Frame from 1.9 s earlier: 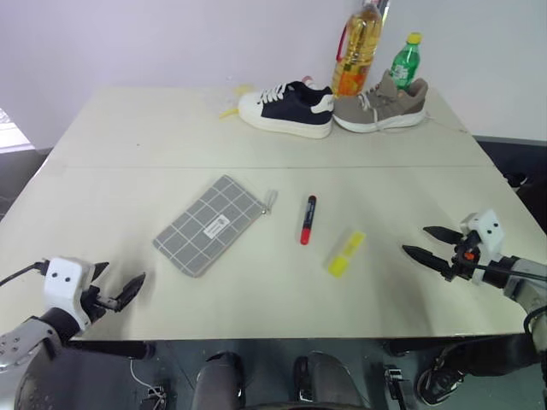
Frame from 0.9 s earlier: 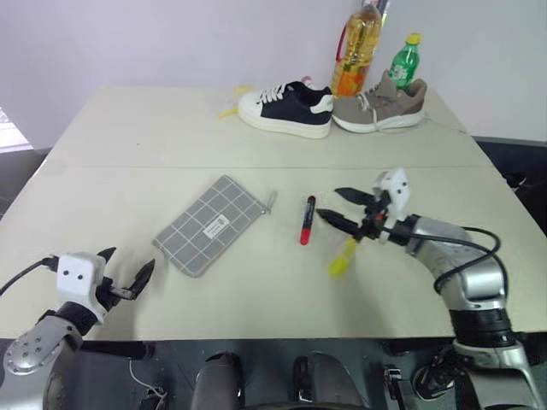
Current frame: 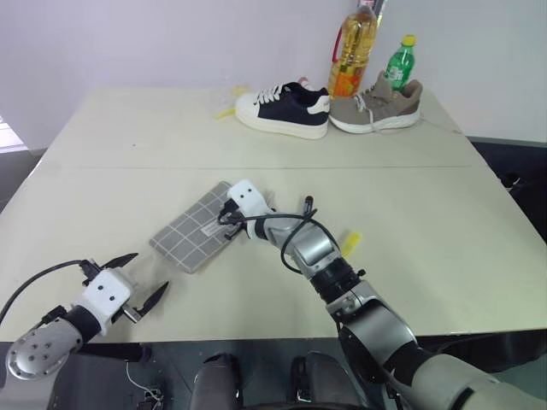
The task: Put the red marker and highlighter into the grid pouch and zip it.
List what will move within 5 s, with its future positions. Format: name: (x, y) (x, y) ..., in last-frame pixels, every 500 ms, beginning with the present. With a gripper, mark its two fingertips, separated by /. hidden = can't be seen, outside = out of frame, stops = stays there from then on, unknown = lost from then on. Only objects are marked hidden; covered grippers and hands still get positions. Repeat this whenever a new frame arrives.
gray grid pouch: (204, 227) (203, 227) (208, 222) (213, 216) (215, 216) (217, 217) (221, 214) (224, 211) (224, 206) (225, 200) (228, 197)
left gripper: (138, 253)/(169, 281) (178, 226)/(193, 260) (185, 233)/(195, 253) (192, 240)/(197, 246) (195, 243)/(200, 247) (197, 243)/(202, 247) (199, 241)/(204, 243) (201, 239)/(206, 241) (202, 231)/(206, 234) (202, 226)/(206, 228) (204, 223)/(208, 225)
right gripper: (223, 217)/(225, 212) (222, 217)/(224, 212) (242, 209)/(250, 197) (263, 201)/(276, 182) (261, 201)/(273, 184) (260, 198)/(268, 186) (261, 201)/(269, 190) (262, 198)/(266, 193) (254, 208)/(255, 205) (248, 214)/(250, 208) (255, 199)/(257, 196)

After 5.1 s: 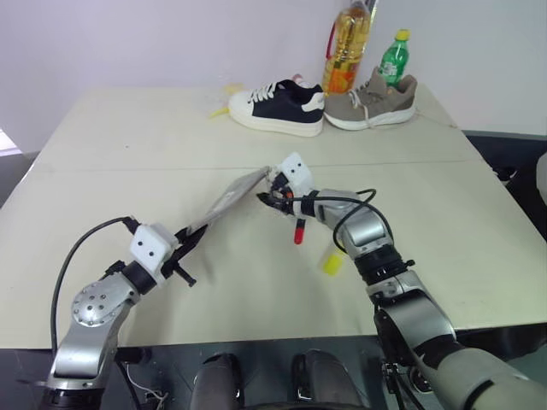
gray grid pouch: (229, 196) (240, 196) (254, 194) (267, 194) (271, 193) (272, 189) (258, 182) (240, 181) (244, 181) (255, 185) (260, 190)
black marker with red cap: (301, 220) (301, 220) (301, 220) (301, 220) (301, 220) (303, 220) (306, 220) (306, 220) (311, 213) (305, 177) (303, 183)
left gripper: (204, 222)/(209, 225) (213, 219)/(217, 221) (226, 213)/(230, 216) (238, 210)/(242, 213) (243, 209)/(248, 212) (245, 209)/(249, 212) (232, 207)/(236, 210) (212, 204)/(216, 207) (215, 204)/(219, 207) (223, 210)/(227, 214) (225, 214)/(229, 218)
right gripper: (256, 196)/(259, 193) (261, 201)/(262, 198) (254, 209)/(256, 207) (248, 218)/(250, 215) (245, 226)/(249, 216) (245, 242)/(252, 211) (263, 236)/(278, 201) (300, 217)/(317, 208) (305, 215)/(312, 209) (303, 180)/(307, 174) (302, 185)/(304, 179)

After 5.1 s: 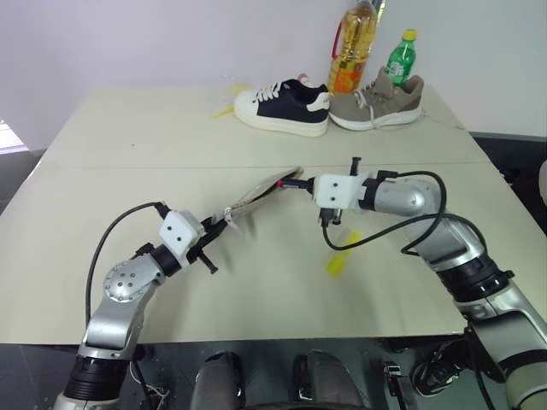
gray grid pouch: (261, 191) (281, 208) (285, 204) (277, 195) (279, 196) (277, 196) (279, 196) (279, 194) stops
black marker with red cap: (303, 184) (298, 205) hidden hidden hidden hidden hidden hidden hidden hidden hidden
yellow highlighter: (344, 253) (344, 253) (344, 253) (344, 253) (344, 253) (342, 257) (336, 266) (335, 271) (336, 271) (336, 271) (333, 256)
left gripper: (226, 215)/(230, 219) (242, 226)/(245, 230) (241, 220)/(244, 224) (243, 215)/(247, 219) (244, 219)/(249, 222) (243, 219)/(248, 222) (245, 218)/(250, 221) (244, 216)/(249, 220) stops
right gripper: (302, 186)/(303, 180) (285, 210)/(285, 201) (306, 219)/(308, 171) (362, 263)/(367, 221) (344, 239)/(365, 217) (344, 241)/(360, 228) (340, 243)/(345, 237) (337, 265)/(338, 240) (342, 280)/(335, 242) (343, 280)/(323, 254) (334, 262)/(327, 250)

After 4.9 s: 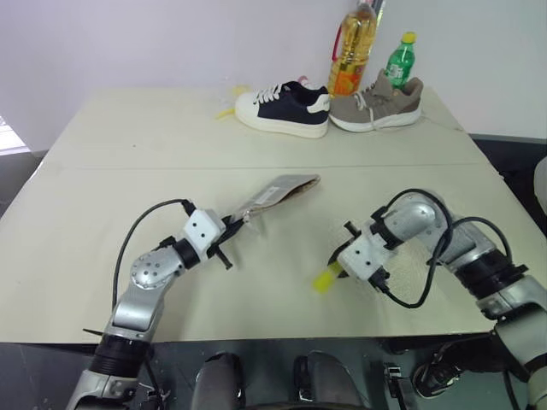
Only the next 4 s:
gray grid pouch: (275, 194) (273, 190) (283, 193) (291, 203) (292, 205) (292, 183) (288, 174) (280, 189) (274, 201)
yellow highlighter: (335, 271) (327, 196) (331, 190) (327, 198) (310, 203) hidden hidden hidden hidden
left gripper: (241, 216)/(245, 220) (239, 214)/(244, 218) (247, 216)/(251, 220) (254, 225)/(257, 229) (257, 224)/(260, 228) (256, 201)/(260, 204) (256, 187)/(260, 190) (248, 195)/(251, 198) (242, 202)/(245, 205)
right gripper: (338, 277)/(328, 266) (320, 205)/(324, 189) (324, 198)/(327, 184) (323, 205)/(319, 191) (307, 212)/(302, 190) (291, 199)/(301, 166) (285, 195)/(299, 178) (326, 167)/(332, 158) (356, 155)/(356, 151)

